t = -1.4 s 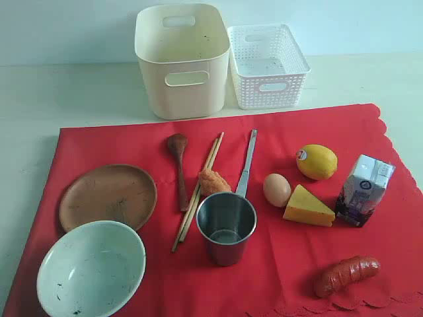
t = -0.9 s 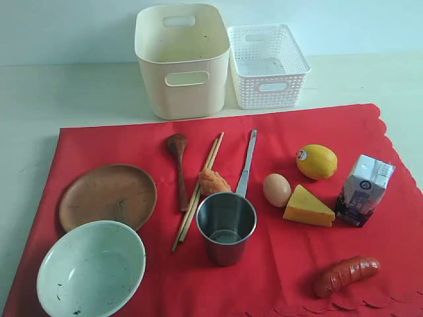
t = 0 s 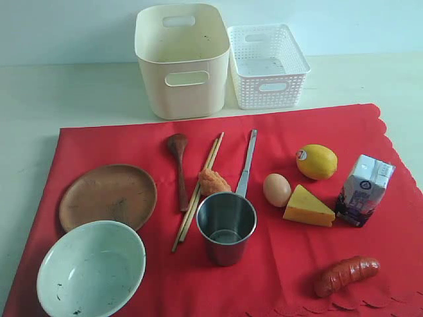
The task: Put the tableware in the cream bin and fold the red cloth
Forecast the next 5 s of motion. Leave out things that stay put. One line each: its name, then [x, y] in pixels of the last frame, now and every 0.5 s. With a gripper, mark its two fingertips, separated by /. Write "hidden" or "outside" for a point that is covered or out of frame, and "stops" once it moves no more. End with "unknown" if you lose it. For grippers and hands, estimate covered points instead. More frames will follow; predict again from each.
yellow lemon: [317, 162] [317, 162] [317, 162] [317, 162] [317, 162] [317, 162] [317, 162] [315, 157] [313, 138] [294, 41] [265, 41]
robot's right gripper: outside outside outside outside outside [373, 92]/[374, 92] [294, 142]/[328, 128] [294, 161]/[321, 143] [293, 156]/[320, 140] [277, 24]/[311, 8] [245, 34]/[275, 30]

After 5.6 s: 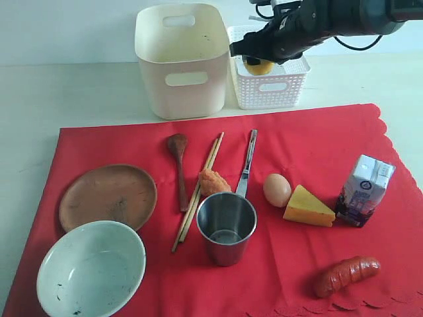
yellow lemon: [258, 63] [264, 71] [264, 60] stops
robot's right gripper: [244, 59]/[272, 55] [243, 54]/[282, 47] [286, 7]/[299, 5] [315, 7]/[315, 7] [299, 111]/[299, 111] [269, 164]/[274, 162] [258, 197]/[289, 182] [256, 209]/[285, 194] [254, 203]/[281, 190] [255, 202]/[279, 190] [244, 159]/[270, 148]

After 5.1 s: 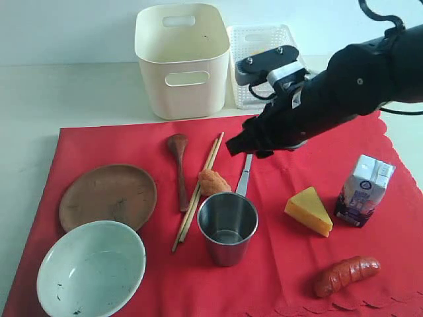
brown egg: hidden hidden [262, 44] [263, 59] [262, 71] [261, 80] [261, 80] [261, 80] [261, 80] [261, 80] hidden
robot's right gripper: [241, 147]/[267, 136] [244, 41]/[273, 35] [248, 46]/[272, 41] [251, 62]/[274, 57] [248, 62]/[277, 57] [251, 53]/[288, 45] [280, 7]/[299, 5] [244, 51]/[244, 51] [202, 128]/[210, 123] [189, 172]/[214, 154] [198, 193]/[222, 175]

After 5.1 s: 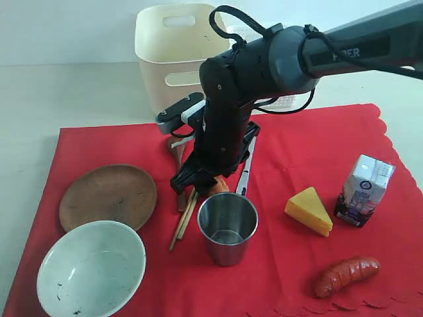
fried chicken piece: [215, 184] [217, 182] [224, 162] [247, 97] [281, 52] [287, 43] [278, 56] [274, 71] [270, 87] stops
robot's right gripper: [198, 193]/[222, 175] [200, 190]/[218, 177] [201, 163]/[219, 148] [225, 98]/[242, 79] [268, 43]/[289, 28] [268, 35]/[288, 25] [265, 50]/[284, 42] [257, 56]/[291, 42] [274, 51]/[311, 38] [322, 4]/[322, 4] outside

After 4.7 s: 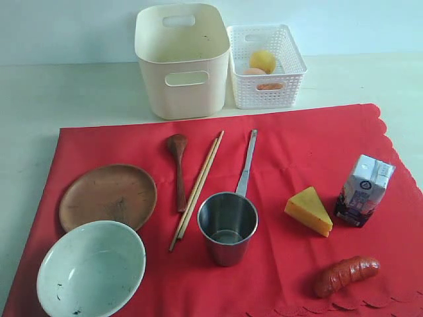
red sausage: [346, 275] [346, 275] [346, 275] [346, 275] [346, 275] [346, 275] [342, 273] [338, 270] [312, 222] [266, 125] [261, 50]
robot's right gripper: outside [328, 25]/[329, 25] [333, 172]/[333, 172] [354, 256]/[354, 256] [340, 264]/[362, 235] [338, 286]/[350, 238] [337, 292]/[341, 249] [338, 283]/[340, 257] [316, 246]/[321, 221] [247, 135]/[260, 115] [253, 40]/[270, 29]

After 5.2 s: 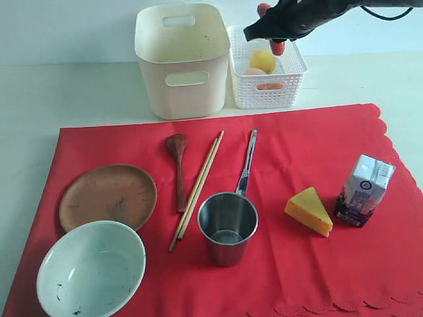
red sausage: [272, 29] [273, 48] [276, 75] stops
robot's right gripper: [265, 36]/[282, 30] [266, 53]/[282, 49] [256, 55]/[291, 46] [272, 17]/[312, 7] outside outside [323, 131]/[323, 131] [336, 142]/[357, 136] [333, 165]/[384, 144] [339, 193]/[386, 171] [345, 195]/[381, 179]

